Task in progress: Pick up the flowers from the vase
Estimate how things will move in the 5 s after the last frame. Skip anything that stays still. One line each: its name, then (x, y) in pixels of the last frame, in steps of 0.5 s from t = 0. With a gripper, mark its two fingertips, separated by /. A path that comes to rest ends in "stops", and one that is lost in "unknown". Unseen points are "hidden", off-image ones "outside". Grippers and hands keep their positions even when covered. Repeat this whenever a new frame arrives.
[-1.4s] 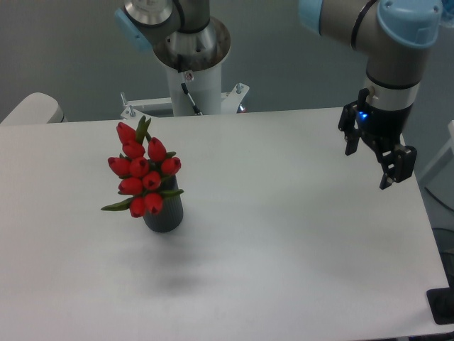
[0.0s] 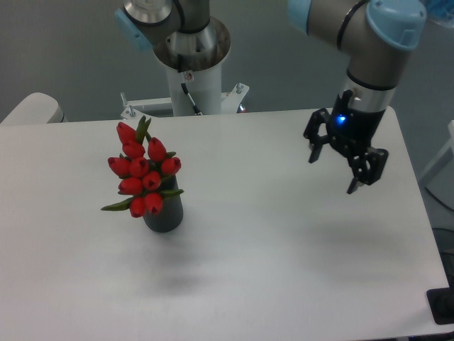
red tulip bouquet: (143, 173) (143, 173) (143, 173) (143, 173) (143, 173) (143, 173) (142, 173) (140, 174) (138, 174) (133, 175) (138, 176)
gripper: (352, 190)/(315, 163) (298, 186)/(262, 159) (245, 167)/(210, 141) (186, 163)/(157, 134) (180, 169)/(152, 141) (184, 176)/(154, 149) (168, 181)/(139, 152) (167, 188)/(139, 158) (156, 190)/(130, 160) (150, 189)/(134, 170) (156, 187)/(145, 175)

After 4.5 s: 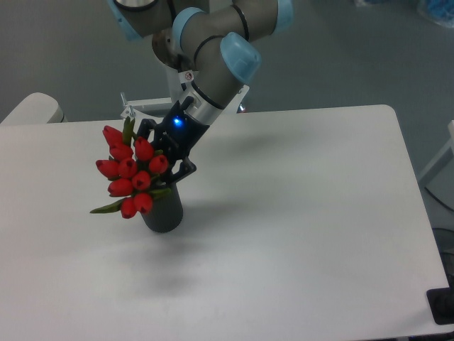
red tulip bouquet: (133, 175) (138, 176) (136, 169) (134, 161) (132, 148) (129, 132) (132, 122) (137, 117) (186, 124) (244, 136) (292, 151)
gripper: (150, 189)/(134, 170) (156, 187)/(145, 175) (156, 186)/(145, 175) (150, 177)/(138, 165) (146, 165)/(133, 153) (140, 150)/(126, 138) (147, 146)/(132, 135) (151, 142)/(135, 131) (168, 138)/(152, 128) (257, 164)/(239, 156) (319, 184)/(300, 176)

